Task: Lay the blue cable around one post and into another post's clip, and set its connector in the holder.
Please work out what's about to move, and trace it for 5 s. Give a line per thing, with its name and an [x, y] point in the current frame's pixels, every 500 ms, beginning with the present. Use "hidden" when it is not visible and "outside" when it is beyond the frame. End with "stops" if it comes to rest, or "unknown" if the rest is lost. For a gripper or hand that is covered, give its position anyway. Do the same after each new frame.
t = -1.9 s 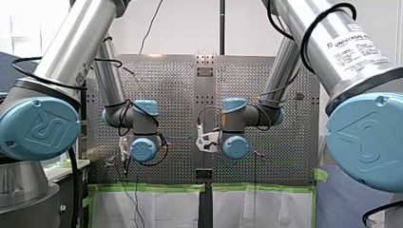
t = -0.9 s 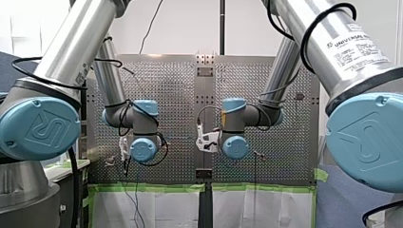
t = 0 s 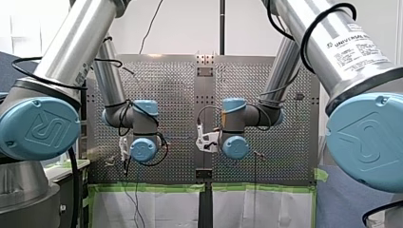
robot's left gripper: [158, 139] [158, 139] [158, 139] [158, 139] [158, 139] [158, 139] [158, 139] [158, 139] [153, 135] [154, 132] [158, 115]
robot's right gripper: [218, 135] [218, 135] [218, 135] [218, 135] [218, 135] [218, 135] [218, 135] [218, 135] [211, 147] [211, 144] [209, 122]

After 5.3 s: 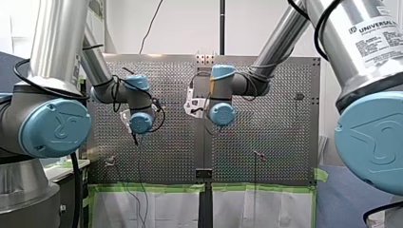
blue cable with connector: [144, 155] [138, 147] [131, 139] [126, 132] [122, 127] [118, 122] [116, 120] [116, 121] [117, 123] [118, 124] [119, 127]
robot's left gripper: [155, 103] [145, 93] [136, 80] [127, 64] [118, 53] [107, 56] [97, 53] [106, 51] [107, 50] [109, 59] [111, 72]
robot's right gripper: [207, 106] [203, 80] [198, 59] [192, 55] [190, 43] [186, 42] [184, 43] [185, 45] [191, 53] [195, 60] [197, 73]

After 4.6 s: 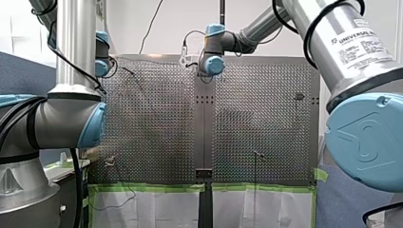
blue cable with connector: [118, 125] [119, 127] [121, 128] [123, 129] [127, 129] [132, 127] [141, 123] [150, 119] [157, 118] [164, 120] [167, 123]
robot's left gripper: [109, 61] [112, 76] [116, 82] [118, 86] [123, 88] [123, 94] [122, 95] [122, 95] [122, 94] [124, 96] [124, 99]
robot's right gripper: [196, 63] [198, 73] [205, 77] [209, 87] [213, 93] [220, 101] [241, 109] [261, 116] [284, 124] [304, 143] [312, 158]

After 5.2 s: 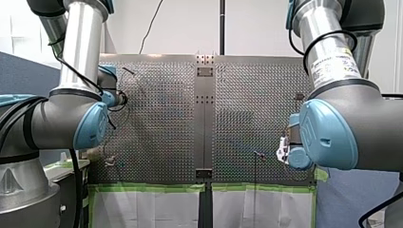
blue cable with connector: [167, 124] [167, 126] [167, 127] [167, 129] [169, 130] stops
robot's left gripper: [124, 99] [126, 99] [127, 99] [126, 100] [126, 100] [126, 100] [126, 100] [126, 100] [127, 101] [122, 99] [112, 90]
robot's right gripper: [309, 157] [300, 155] [295, 155] [289, 167] [295, 178] [311, 188] [318, 190] [310, 182] [303, 166] stops

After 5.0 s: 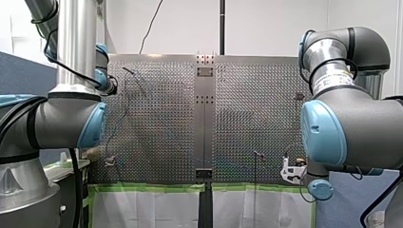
robot's left gripper: [112, 90] [98, 67] [115, 42] [125, 14] [130, 20] [127, 44] [127, 59] [124, 59] [122, 61] stops

